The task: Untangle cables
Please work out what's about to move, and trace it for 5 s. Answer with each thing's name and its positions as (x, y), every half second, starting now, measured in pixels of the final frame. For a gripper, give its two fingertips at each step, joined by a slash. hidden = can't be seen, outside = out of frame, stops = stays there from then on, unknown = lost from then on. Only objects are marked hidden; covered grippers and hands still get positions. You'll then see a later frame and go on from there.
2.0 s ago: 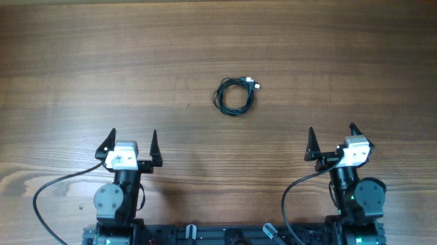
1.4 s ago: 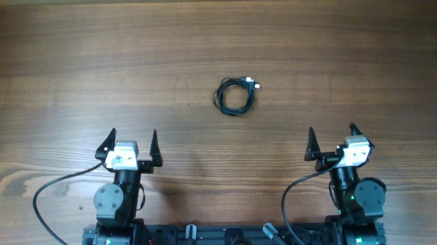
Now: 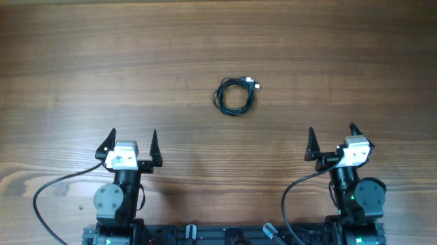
robot's left gripper: (116, 129)/(154, 131) (115, 129)/(153, 131) (115, 129)/(152, 129) (95, 118)/(139, 119) (78, 74)/(129, 76) outside outside/(149, 3) (113, 3)/(154, 8) (125, 2)/(166, 8) (125, 3)/(166, 10) (126, 8)/(166, 14)
robot's right gripper: (311, 128)/(349, 124) (311, 128)/(349, 124) (311, 128)/(349, 124) (311, 128)/(349, 124) (311, 128)/(349, 124) (311, 128)/(349, 124) (311, 128)/(349, 124) (311, 128)/(349, 124) (310, 128)/(348, 124) (307, 131)/(343, 126) (318, 139)/(356, 139)

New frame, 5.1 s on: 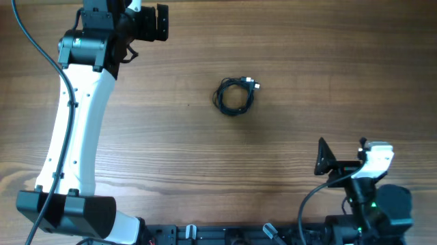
robot's left gripper: (126, 8)/(166, 14) (126, 11)/(166, 18) (126, 14)/(166, 20) (126, 14)/(166, 20) (127, 14)/(166, 20) (133, 14)/(172, 21) (155, 28)/(188, 34) (174, 39)/(205, 46) (189, 51)/(216, 59) (196, 65)/(219, 72) (216, 74)/(237, 83)
robot's right gripper: (321, 138)/(360, 138) (330, 114)/(373, 116) (332, 64)/(378, 65) (328, 16)/(374, 14) (310, 26)/(351, 18) (310, 26)/(350, 18) (309, 33)/(349, 23) (300, 37)/(336, 28) (295, 39)/(330, 34) stops

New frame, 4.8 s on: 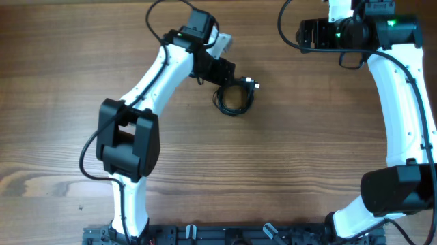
black cable bundle: (236, 96) (236, 96) (236, 96) (236, 96) (236, 96) (236, 96) (236, 97) (237, 97) (235, 94) (216, 69) (219, 64)
robot's left gripper: (211, 72)/(233, 80) (215, 79)/(235, 87) (214, 86)/(231, 93) (222, 88)/(236, 95) (219, 90)/(233, 98) (221, 91)/(231, 96) (224, 91)/(227, 93) (225, 92)/(225, 92) (224, 85)/(224, 85) (211, 57)/(211, 57) (212, 49)/(213, 49)
robot's right gripper: (296, 37)/(332, 32) (296, 36)/(332, 32) (296, 36)/(332, 31) (296, 36)/(332, 31) (296, 36)/(332, 31) (296, 37)/(332, 32) (296, 38)/(331, 33) (298, 39)/(333, 35) (302, 44)/(338, 43) (289, 44)/(322, 44) (261, 54)/(287, 54)

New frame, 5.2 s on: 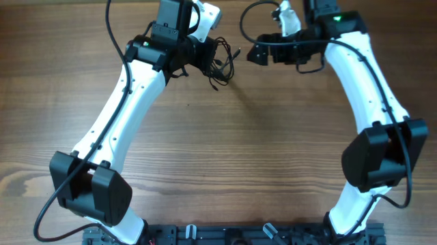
black cable bundle: (221, 62) (209, 45) (212, 41) (212, 40) (212, 42) (208, 46) (208, 45) (213, 46) (239, 50) (249, 49) (282, 58)
robot's left gripper: (213, 46)/(213, 46) (197, 29)/(197, 29) (201, 20)/(201, 20) (201, 18)/(201, 18) (201, 20)/(201, 20) (201, 22)/(201, 22) (199, 20)/(199, 20) (195, 20)/(195, 20) (193, 19)/(193, 19) (191, 18)/(191, 18) (166, 9)/(166, 9)
robot's right gripper: (247, 58)/(273, 57) (243, 56)/(268, 57) (223, 71)/(238, 64) (220, 87)/(229, 72) (216, 80)/(220, 60) (198, 83)/(201, 60) (200, 73)/(200, 72) (216, 66)/(217, 66) (264, 61)/(264, 61) (284, 62)/(285, 62) (314, 67)/(315, 67)

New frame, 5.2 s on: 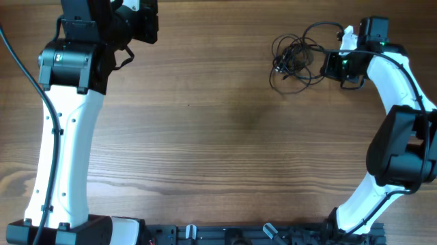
black cable bundle: (296, 62) (289, 65) (283, 67) (273, 64) (267, 58) (262, 56) (257, 55) (252, 54) (248, 57) (215, 70) (166, 83)
robot's left gripper: (156, 3)/(156, 3) (156, 4)/(175, 11) (189, 23)/(205, 29) (225, 42)/(238, 50) (231, 47)/(242, 56) (236, 56)/(245, 63) (229, 57)/(229, 57) (188, 41)/(188, 41) (142, 23)/(142, 23) (146, 22)/(146, 22) (152, 23)/(152, 23)
robot's right gripper: (321, 70)/(321, 70) (301, 66)/(301, 66) (299, 57)/(300, 57) (285, 52)/(286, 52) (283, 43)/(283, 43) (282, 37)/(282, 37) (282, 37)/(282, 37) (299, 44)/(299, 44) (319, 56)/(320, 56) (296, 67)/(317, 71) (238, 72)/(264, 70)

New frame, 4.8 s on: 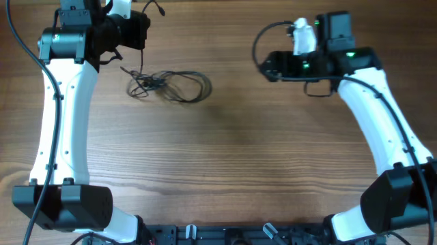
black cable bundle: (166, 83) (167, 83) (171, 88) (178, 93) (183, 96) (192, 87) (216, 80) (229, 77) (229, 79) (237, 81) (239, 83)
robot's left gripper: (149, 22)/(150, 22) (169, 25)/(169, 25) (192, 29)/(192, 29) (196, 26)/(196, 26) (197, 26)/(197, 26) (192, 24)/(193, 25) (187, 22)/(196, 27) (192, 31)/(205, 39) (198, 42)/(210, 48) (223, 59)/(232, 66) (233, 69)/(240, 75)
robot's right gripper: (255, 68)/(281, 68) (226, 83)/(250, 79) (203, 103)/(221, 94) (193, 108)/(207, 93) (196, 107)/(200, 102) (210, 96)/(211, 96) (235, 62)/(235, 62) (241, 53)/(241, 53) (243, 47)/(243, 47) (247, 39)/(247, 39) (255, 35)/(255, 35)

